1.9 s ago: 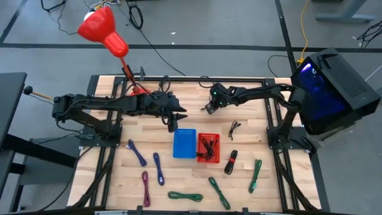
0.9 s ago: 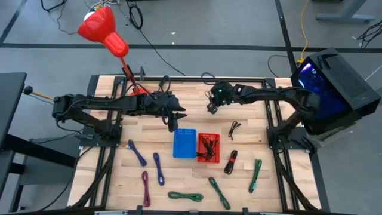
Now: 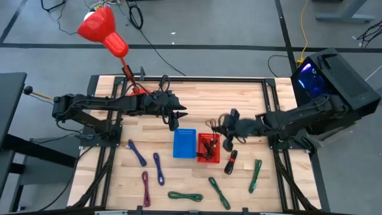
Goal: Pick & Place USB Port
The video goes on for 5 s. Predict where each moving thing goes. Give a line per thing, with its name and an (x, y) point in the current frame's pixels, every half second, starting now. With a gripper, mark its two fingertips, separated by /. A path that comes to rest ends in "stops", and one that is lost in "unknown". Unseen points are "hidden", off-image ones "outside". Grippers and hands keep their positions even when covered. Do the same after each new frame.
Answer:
thin black cable: (212, 128) (209, 143) (205, 145) (205, 143) stops
robot's right gripper: (214, 130)/(214, 130) (212, 144)/(212, 144) (207, 146)/(207, 146) (207, 146)/(207, 146) (209, 145)/(210, 142) (211, 142)/(214, 138) (227, 124)/(231, 120) (230, 128)/(230, 122) (233, 129)/(232, 124) (235, 131)/(233, 126) (233, 133)/(231, 128)

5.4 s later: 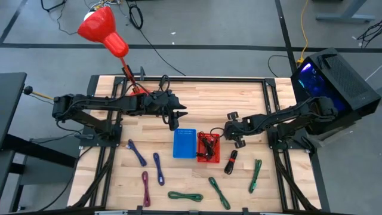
robot's right gripper: (229, 133)/(228, 128) (229, 135)/(228, 130) (228, 132)/(228, 131) (225, 125)/(225, 125) (212, 137)/(212, 137) (206, 152)/(206, 152) (203, 149)/(203, 148) (203, 144)/(203, 144) (204, 147)/(203, 140) (206, 140)/(205, 135) (225, 153)/(225, 147)

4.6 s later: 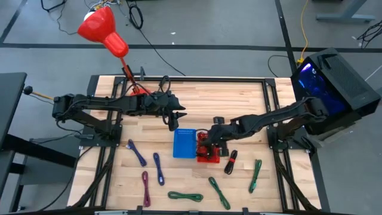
robot's left gripper: (186, 109)/(187, 114) (186, 109)/(187, 114) (186, 109)/(187, 114) (185, 110)/(186, 114) (181, 112)/(182, 117) stops
robot's right gripper: (211, 142)/(211, 137) (226, 155)/(226, 150) (230, 161)/(231, 157) (231, 174)/(234, 170) (228, 175)/(233, 172) (227, 173)/(232, 170) (227, 170)/(231, 168) (228, 167)/(232, 164) (229, 164)/(230, 159) (234, 164)/(233, 159) (230, 166)/(229, 159)

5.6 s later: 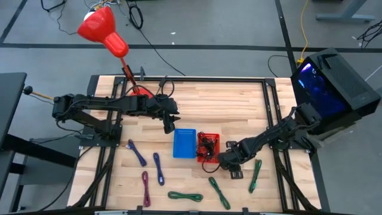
black cable with red strap: hidden hidden (221, 139) (209, 140) (207, 141) stops
robot's right gripper: (229, 168)/(228, 160) (231, 162)/(231, 160) (229, 142)/(229, 140) (204, 144)/(204, 143) (201, 146)/(201, 145) (204, 145)/(205, 144) (206, 142)/(208, 140) (203, 142)/(206, 138) (210, 135)/(212, 130) (239, 167)/(240, 165) (259, 176)/(260, 176)

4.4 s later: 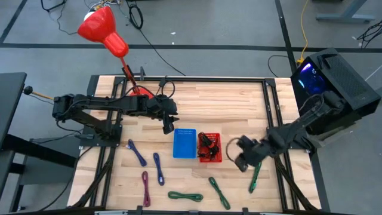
green cable bundle: (255, 176) (255, 176) (255, 176) (255, 176) (254, 175) (250, 165) (231, 141) (216, 125) (209, 121) (207, 122) (205, 123)
robot's left gripper: (178, 115)/(179, 119) (177, 116)/(178, 121) (177, 117)/(178, 121) (177, 117)/(178, 121) (177, 117)/(178, 121) (177, 117)/(178, 121) (185, 114)/(185, 119) (196, 111)/(196, 116) (204, 116)/(203, 121) (206, 119)/(206, 125) (206, 123)/(205, 127)
robot's right gripper: (235, 160)/(237, 157) (256, 176)/(256, 175) (260, 181)/(262, 180) (254, 181)/(259, 178) (251, 177)/(255, 175) (253, 173)/(253, 173) (231, 145)/(231, 145) (213, 126)/(213, 126) (208, 124)/(208, 124) (203, 126)/(203, 126) (203, 125)/(203, 125)

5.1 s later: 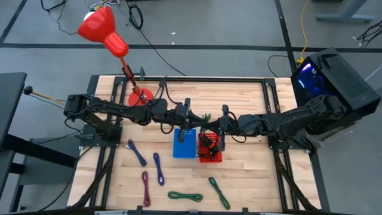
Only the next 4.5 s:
green cable bundle: (205, 124) (197, 128) (189, 132) (183, 134) (184, 137) (185, 140) stops
robot's left gripper: (206, 124)/(206, 125) (203, 120)/(203, 120) (190, 131)/(190, 131) (182, 131)/(183, 131) (185, 135)/(186, 135) (186, 138)/(186, 138) (185, 137)/(186, 138) (185, 137)/(187, 138) (184, 131)/(188, 135) (145, 139)/(149, 144)
robot's right gripper: (203, 125)/(203, 125) (205, 127)/(205, 123) (215, 120)/(216, 116) (216, 119)/(217, 116) (216, 120)/(217, 118) (216, 120)/(217, 118) (217, 120)/(217, 118) (217, 120)/(218, 118) (218, 121)/(218, 119) (216, 124)/(216, 121)

